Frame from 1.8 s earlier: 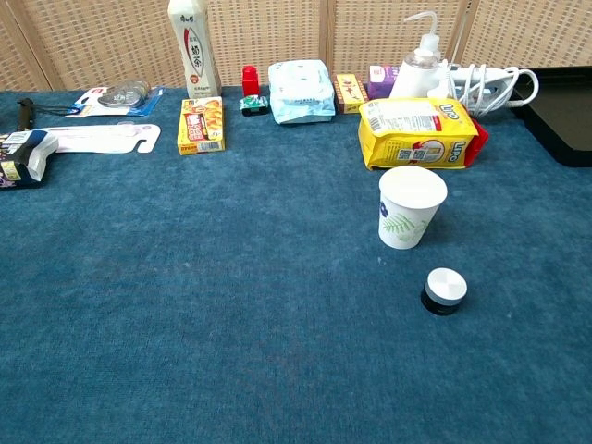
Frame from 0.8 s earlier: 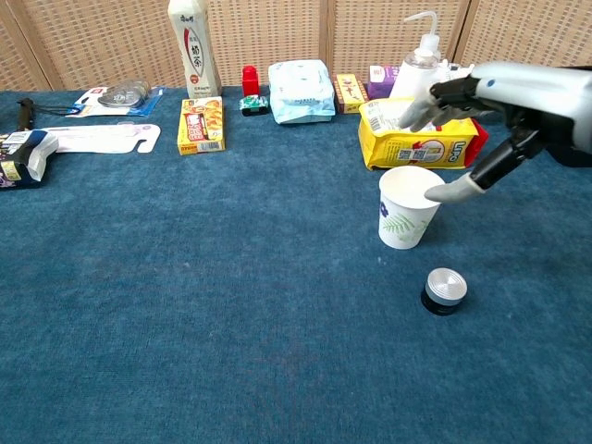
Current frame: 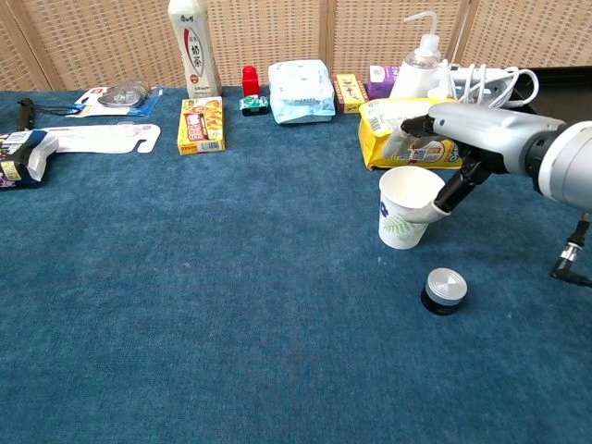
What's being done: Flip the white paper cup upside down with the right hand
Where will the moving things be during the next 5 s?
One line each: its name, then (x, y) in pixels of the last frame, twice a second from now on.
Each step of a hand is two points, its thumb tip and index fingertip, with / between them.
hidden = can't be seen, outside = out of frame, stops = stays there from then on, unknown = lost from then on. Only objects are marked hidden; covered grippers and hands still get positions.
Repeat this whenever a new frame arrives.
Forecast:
white paper cup: (409, 206) (409, 206) (408, 207) (404, 205) (396, 201) (415, 204) (435, 209) (434, 203) stops
five-fingered robot hand: (404, 217)/(383, 154) (405, 222)/(387, 165) (401, 221)/(390, 172) (396, 212)/(392, 169) (391, 196)/(399, 164) (407, 196)/(410, 163) (423, 198)/(413, 158) (418, 203)/(398, 156) (407, 212)/(383, 166) (413, 217)/(387, 176) (418, 218)/(394, 184)

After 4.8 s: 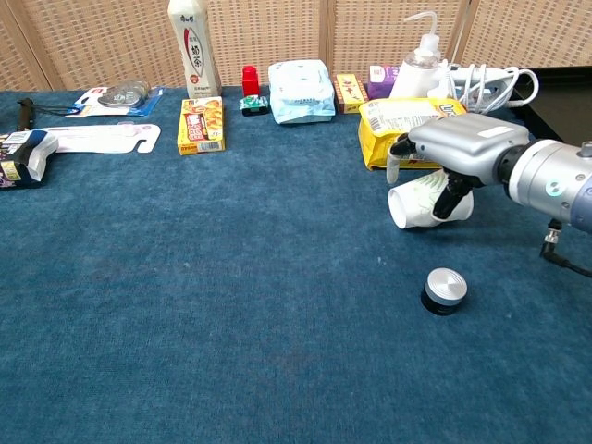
white paper cup: (432, 200) (433, 199) (429, 193) (419, 192) (424, 211) (437, 241) (442, 252) (453, 261) (454, 276) stops
five-fingered robot hand: (418, 218)/(391, 181) (416, 215)/(397, 183) (407, 201)/(397, 168) (402, 176)/(396, 150) (414, 186)/(406, 161) (429, 217)/(415, 190) (433, 231)/(419, 204) (459, 243)/(440, 211) (489, 247)/(457, 197) (510, 177)/(487, 145) (569, 164)/(559, 121)

